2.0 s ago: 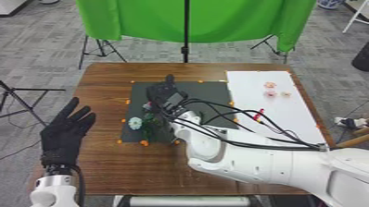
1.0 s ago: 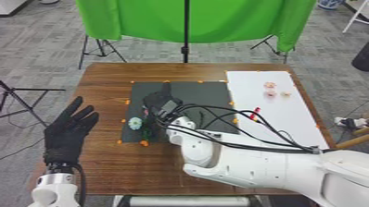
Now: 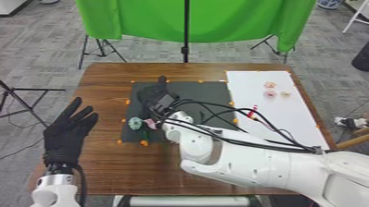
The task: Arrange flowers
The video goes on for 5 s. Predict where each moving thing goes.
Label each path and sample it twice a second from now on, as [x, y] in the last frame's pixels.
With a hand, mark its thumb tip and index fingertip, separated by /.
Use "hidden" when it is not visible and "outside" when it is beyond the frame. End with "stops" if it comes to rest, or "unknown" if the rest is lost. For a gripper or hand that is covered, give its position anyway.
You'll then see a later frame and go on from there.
left robot hand: [79, 99]/[91, 108] [77, 104]/[89, 113] [77, 106]/[89, 115] [77, 107]/[89, 116] [77, 108]/[89, 117] [77, 109]/[89, 118] [76, 110]/[88, 119] [76, 110]/[89, 119] [77, 109]/[90, 118] stops
right robot hand: [146, 112]/[140, 100] [152, 106]/[152, 89] [191, 112]/[194, 99] [200, 117]/[202, 106] [200, 123]/[202, 113] [201, 129]/[201, 120] [201, 128]/[204, 120] [237, 108]/[242, 97] [258, 97]/[265, 89] [247, 96]/[252, 89] [228, 96]/[231, 89]

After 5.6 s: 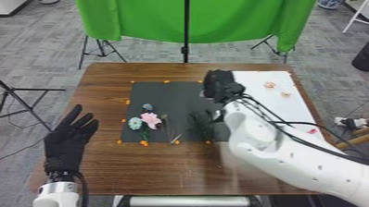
small pink flower: [205, 94] [191, 110] [179, 123] stops
right robot hand: [206, 96]/[205, 89] [192, 111]/[189, 105] [186, 121]/[183, 115] [217, 106]/[218, 101] [248, 91]/[252, 87] [271, 86]/[277, 82] [283, 97]/[288, 92] [290, 97]/[295, 92] [289, 83]/[295, 79] [288, 93]/[292, 87] [280, 101]/[282, 95]

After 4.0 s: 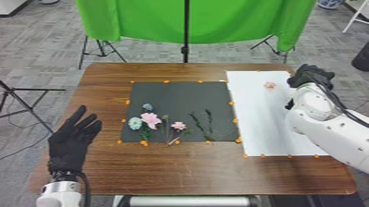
right robot hand: [289, 83]/[295, 79] [288, 93]/[292, 87] [280, 101]/[282, 95] [246, 108]/[246, 100] [212, 114]/[211, 105] [198, 108]/[204, 97] [254, 86]/[264, 76] [263, 91]/[269, 83] [265, 91]/[268, 84] [258, 87]/[259, 80] [239, 97]/[238, 91]

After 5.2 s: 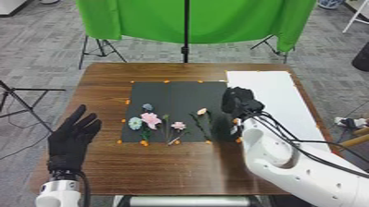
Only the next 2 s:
right robot hand: [225, 110]/[223, 103] [217, 125]/[215, 117] [212, 105]/[220, 94] [237, 86]/[237, 91] [253, 74]/[248, 89]

